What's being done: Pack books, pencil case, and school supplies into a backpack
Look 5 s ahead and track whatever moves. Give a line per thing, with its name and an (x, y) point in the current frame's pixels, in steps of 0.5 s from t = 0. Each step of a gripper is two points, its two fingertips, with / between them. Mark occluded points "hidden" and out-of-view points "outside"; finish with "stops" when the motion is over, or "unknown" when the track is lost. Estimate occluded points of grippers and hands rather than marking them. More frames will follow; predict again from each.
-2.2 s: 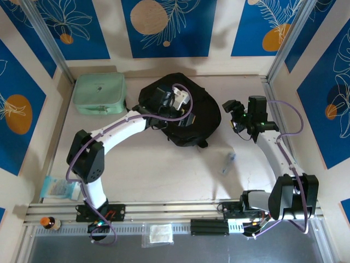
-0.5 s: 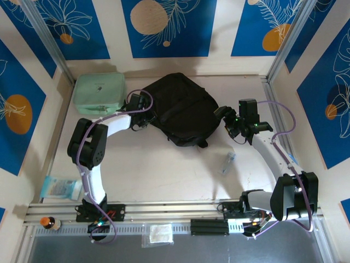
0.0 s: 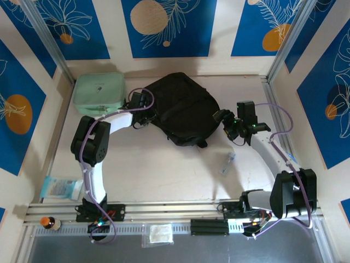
left gripper: (157, 113)/(153, 118) (157, 111)/(154, 116) (157, 109)/(154, 113) (159, 107)/(156, 112) (160, 107)/(157, 112) (160, 107)/(157, 112) (160, 107)/(157, 112) stops
right gripper: (214, 116)/(222, 128) (208, 127)/(216, 138) (208, 119)/(212, 123) (206, 115)/(208, 119) (173, 126)/(175, 131) (171, 128)/(173, 133) (172, 129)/(174, 133) (182, 134)/(184, 138) (194, 137)/(196, 140) (202, 134)/(204, 138) (196, 132)/(198, 135)

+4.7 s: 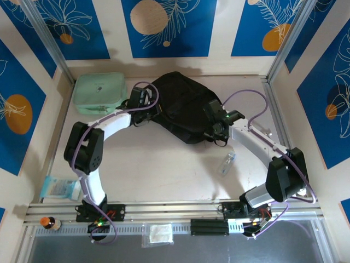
left gripper: (161, 108)/(158, 113) (156, 110)/(153, 114) (174, 120)/(166, 129) (175, 124)/(168, 133) (173, 124)/(169, 131) (171, 124)/(168, 129) (172, 120)/(169, 125) (149, 111)/(147, 115) (149, 120)/(144, 126) (162, 125)/(152, 137) (160, 129)/(155, 135)
right gripper: (204, 133)/(206, 136) (190, 131)/(192, 134) (188, 129)/(190, 132) (187, 128)/(189, 131) (191, 130)/(193, 134) (200, 131)/(202, 134) (202, 133)/(204, 136) (170, 135)/(170, 140) (165, 133)/(166, 138) (168, 133)/(169, 137) (176, 132)/(177, 135)

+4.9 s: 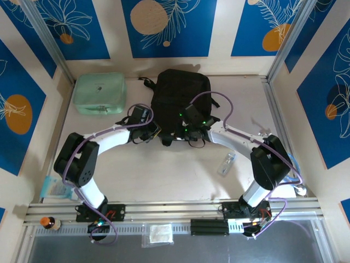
black backpack: (180, 105) (180, 105) (180, 105) (180, 106) (179, 107) (178, 108) (178, 110) (178, 114) (178, 120) stops
left gripper: (160, 129)/(155, 135) (159, 129)/(155, 135) (158, 130)/(155, 134) (171, 130)/(167, 134) (184, 131)/(180, 135) (194, 132)/(189, 136) (190, 136)/(186, 140) (189, 133)/(185, 137) (191, 120)/(187, 125) (192, 114)/(188, 119) (192, 112)/(187, 117)
right gripper: (173, 133)/(174, 136) (188, 128)/(189, 132) (202, 123)/(204, 127) (202, 122)/(204, 126) (202, 121)/(204, 125) (202, 119)/(204, 123) (202, 114)/(204, 118) (202, 111)/(205, 115) (203, 111)/(207, 116) (203, 113)/(209, 118) (203, 115)/(209, 120)

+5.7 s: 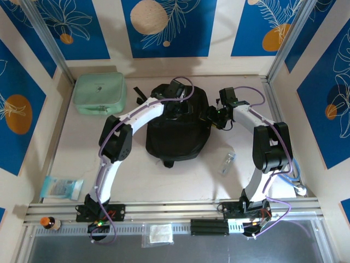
black backpack: (178, 122) (178, 122) (177, 122) (176, 122) (170, 127) stops
small clear plastic case: (227, 164) (227, 164) (227, 164) (227, 164) (227, 164) (227, 164) (227, 164) (226, 163) (207, 133) (187, 116) (182, 116)
left gripper: (192, 108)/(185, 114) (190, 108)/(185, 114) (180, 111)/(175, 116) (163, 115)/(158, 120) (151, 125)/(147, 129) (148, 118)/(144, 123) (152, 114)/(148, 120) (157, 112)/(153, 118) (171, 108)/(158, 118) (183, 108)/(171, 118) (182, 108)/(176, 116)
right gripper: (201, 118)/(210, 124) (202, 118)/(208, 123) (202, 118)/(206, 122) (201, 118)/(204, 122) (195, 112)/(197, 115) (209, 132)/(217, 139) (214, 149)/(225, 158) (215, 163)/(227, 173) (199, 138)/(205, 144) (183, 126)/(186, 130) (179, 124)/(184, 129)

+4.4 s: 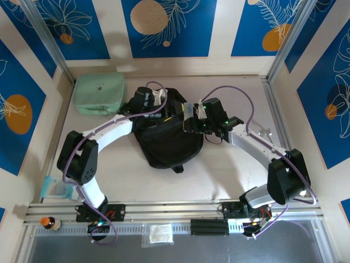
small clear plastic case: (188, 116) (182, 116) (179, 113) (177, 107) (176, 103) (176, 103) (180, 105) (197, 129) (205, 118) (183, 118) (178, 125)
left gripper: (183, 107)/(170, 118) (182, 108)/(176, 117) (180, 106)/(176, 112) (176, 100)/(172, 105) (174, 96)/(170, 103) (171, 97)/(167, 106) (166, 104)/(162, 110) (165, 121)/(161, 125) (181, 127)/(177, 131) (167, 122)/(163, 127) (160, 122)/(157, 126)
right gripper: (184, 126)/(187, 130) (179, 125)/(182, 130) (179, 119)/(191, 125) (181, 107)/(186, 116) (181, 106)/(184, 115) (179, 106)/(182, 114) (182, 107)/(183, 113) (196, 129)/(197, 133) (201, 117)/(202, 121) (180, 117)/(181, 121) (174, 122)/(175, 126)

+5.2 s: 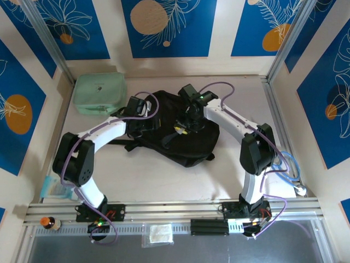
left gripper: (160, 123)/(156, 127) (164, 123)/(161, 127) (168, 124)/(164, 127) (168, 124)/(164, 127) (168, 124)/(164, 127) (166, 123)/(162, 126) (159, 121)/(155, 126) (143, 119)/(140, 124) (135, 120)/(132, 125) stops
right gripper: (176, 125)/(177, 129) (180, 126)/(181, 130) (182, 126)/(184, 130) (178, 123)/(181, 128) (184, 125)/(189, 131) (179, 123)/(180, 127) (173, 123)/(174, 127) (162, 130)/(166, 134) (156, 136)/(163, 142) stops

